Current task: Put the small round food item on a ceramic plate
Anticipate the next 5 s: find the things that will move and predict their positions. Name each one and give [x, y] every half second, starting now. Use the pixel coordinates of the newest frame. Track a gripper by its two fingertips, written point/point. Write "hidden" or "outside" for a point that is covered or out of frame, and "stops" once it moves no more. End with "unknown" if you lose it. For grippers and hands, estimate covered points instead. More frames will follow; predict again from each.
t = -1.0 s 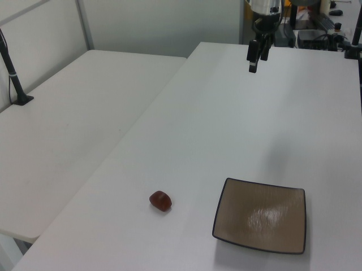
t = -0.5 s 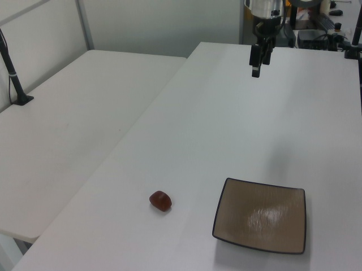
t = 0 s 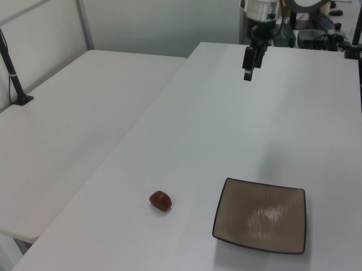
small round reddish-brown food item: [161, 201] [161, 201] [161, 201] [161, 201] [161, 201] [161, 201] [161, 201] [160, 200] [161, 193] [173, 166] [212, 168]
gripper: [257, 69]/[248, 81] [228, 84]/[219, 96] [204, 118]/[189, 129] [184, 148]/[165, 160] [176, 165]/[157, 178] [171, 178]/[152, 192] [168, 187]/[151, 202] [160, 196]/[154, 201] [159, 191]/[155, 195] [169, 161]/[165, 165] [207, 165]/[205, 170]

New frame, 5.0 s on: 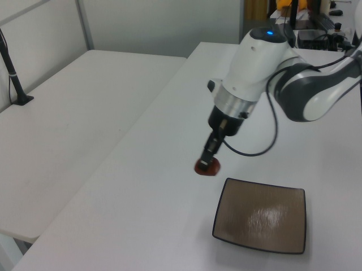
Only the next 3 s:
small round reddish-brown food item: [207, 167] [259, 183] [260, 219] [268, 218] stops
gripper: [203, 163]/[200, 168] [254, 180]/[253, 188] [259, 171]/[259, 194] [268, 157]/[272, 179] [288, 100]/[290, 119] [288, 61]/[280, 75] [287, 42]/[277, 52]

